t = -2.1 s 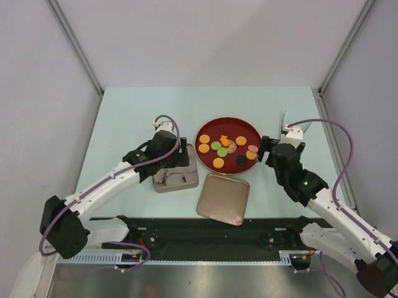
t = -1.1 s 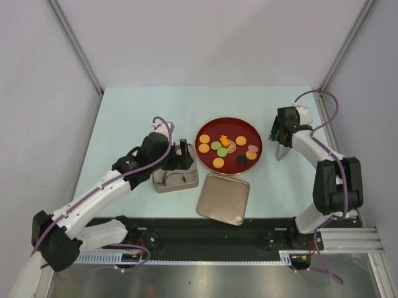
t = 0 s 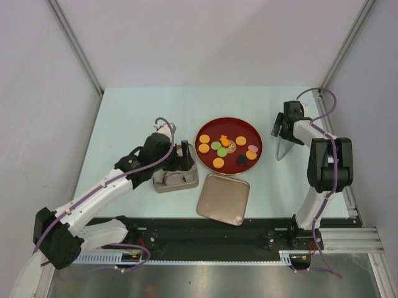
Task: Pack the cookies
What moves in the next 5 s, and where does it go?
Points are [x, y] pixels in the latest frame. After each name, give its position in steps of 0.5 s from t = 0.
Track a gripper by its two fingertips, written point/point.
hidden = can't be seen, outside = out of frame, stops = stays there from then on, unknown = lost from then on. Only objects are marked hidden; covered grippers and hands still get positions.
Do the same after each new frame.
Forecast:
metal tongs: [289, 135] [288, 134] [287, 135] [282, 130] [270, 124] [258, 137] [254, 145] [254, 148] [251, 150] [249, 151] [248, 151]
robot's left gripper: [173, 161]/[193, 162] [173, 162]/[194, 163] [173, 163]/[194, 163] [174, 163]/[194, 163] [178, 162]/[198, 162] [184, 159]/[203, 159] [184, 160]/[203, 159] [179, 163]/[199, 162] [178, 163]/[198, 162] [177, 165]/[197, 164] [176, 166]/[196, 165]
robot's right gripper: [279, 136]/[298, 142] [278, 137]/[294, 142] [285, 140]/[288, 142] [275, 130]/[278, 131] [266, 128]/[270, 129] [255, 145]/[258, 145] [252, 149]/[256, 149] [249, 150]/[257, 150] stops

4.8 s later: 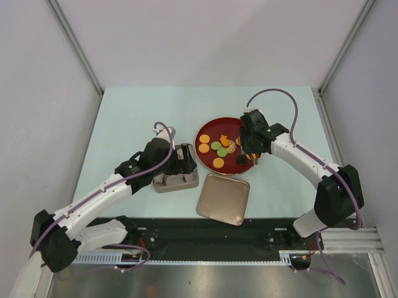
metal tongs: [248, 151] [247, 151] [245, 151] [244, 153] [237, 145] [218, 151] [201, 161] [199, 160] stops
round orange cookie: [241, 141] [239, 140] [238, 140] [239, 139] [229, 130] [205, 135] [188, 148] stops
robot's left gripper: [176, 165]/[196, 164] [176, 166]/[196, 166] [176, 166]/[196, 166] [176, 167]/[196, 166] [172, 165]/[192, 164] [147, 158]/[169, 152] [138, 164]/[159, 155] [139, 166]/[160, 158] stops
robot's right gripper: [245, 151]/[255, 150] [244, 151]/[254, 151] [241, 152]/[252, 152] [241, 155]/[249, 155] [239, 149]/[247, 148] [217, 152]/[225, 150] [200, 163]/[207, 160] [194, 160]/[202, 157] stops

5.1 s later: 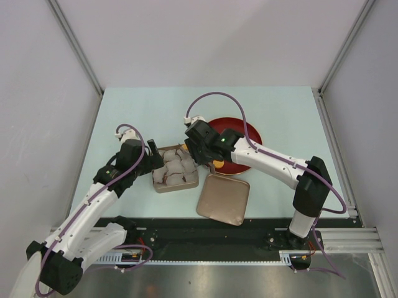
metal tongs: [197, 159] [197, 161] [201, 156] [229, 152] [233, 151] [232, 151] [226, 147] [200, 159] [189, 173] [188, 174] [188, 177]
round orange cookie: [186, 147] [185, 156] [185, 155] [185, 155] [185, 155] [185, 155] [185, 155] [185, 155] hidden hidden hidden
orange fish-shaped cookie: hidden hidden hidden [225, 141] [225, 141] [225, 138] [218, 131] [187, 143] [174, 158] [173, 160] [177, 176]
robot's left gripper: [140, 166]/[161, 159] [141, 166]/[162, 159] [141, 167]/[162, 159] [143, 166]/[163, 159] [143, 166]/[164, 159] [143, 167]/[164, 160] [142, 166]/[162, 159] [135, 169]/[155, 159] [129, 171]/[148, 159] stops
robot's right gripper: [195, 161]/[205, 157] [195, 163]/[205, 158] [200, 157]/[211, 153] [230, 149]/[241, 147] [230, 152]/[241, 151] [232, 154]/[238, 153] [225, 149]/[230, 148] [198, 161]/[204, 158] [189, 175]/[195, 172] [188, 177]/[193, 174] [186, 179]/[195, 174]

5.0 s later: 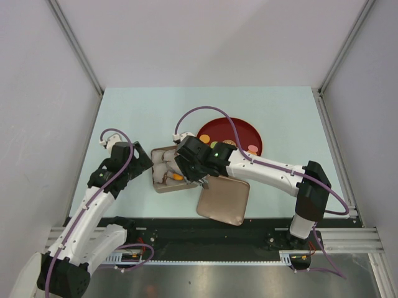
metal tongs: [188, 177] [216, 152] [235, 156] [232, 163] [231, 166] [224, 162] [203, 157] [188, 162] [185, 164] stops
round green cookie: hidden hidden [222, 152] [223, 150] [223, 151] [215, 147] [192, 142] [177, 150] [174, 152] [170, 150] [170, 153]
robot's right gripper: [186, 179]/[195, 174] [213, 154]/[223, 151] [232, 159]/[242, 157] [227, 166]/[237, 164] [229, 169]/[238, 167] [223, 160]/[230, 158] [202, 163]/[209, 161] [187, 164]/[194, 161] [184, 167]/[190, 164] [181, 165]/[187, 162] [181, 164]/[189, 160]

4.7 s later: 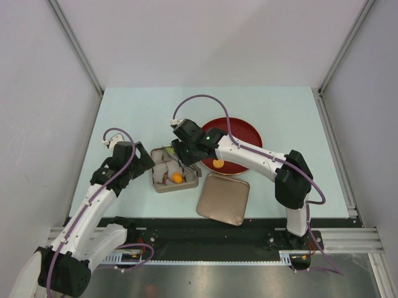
metal tongs: [182, 162] [183, 162] [184, 162] [211, 159] [229, 156] [227, 158] [226, 157] [220, 152] [207, 164] [203, 176] [205, 179]
round green cookie: hidden hidden hidden hidden [216, 146] [217, 145] [216, 141] [210, 134] [194, 145] [190, 158] [192, 162]
robot's right gripper: [181, 164]/[188, 161] [181, 164]/[190, 160] [181, 163]/[190, 159] [217, 147]/[227, 145] [227, 159]/[236, 157] [223, 161]/[233, 159] [224, 162]/[232, 160] [218, 152]/[225, 150] [204, 167]/[211, 164] [203, 180]/[210, 177] [204, 182]/[211, 179]

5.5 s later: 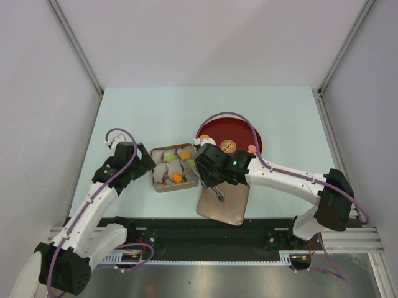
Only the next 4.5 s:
metal tongs: [204, 180] [204, 178] [203, 175] [215, 167] [237, 158] [236, 156] [237, 156] [238, 158] stops
robot's left gripper: [133, 174]/[152, 163] [133, 174]/[152, 163] [133, 174]/[152, 163] [134, 175]/[153, 164] [139, 167]/[158, 156] [143, 166]/[160, 156] [145, 157]/[158, 149] [146, 163]/[156, 158] [147, 166]/[153, 162] [144, 167]/[158, 158]
robot's right gripper: [203, 183]/[210, 180] [201, 180]/[209, 177] [199, 179]/[209, 174] [206, 163]/[217, 160] [233, 159]/[244, 157] [233, 158]/[244, 157] [235, 158]/[245, 157] [235, 161]/[245, 159] stops

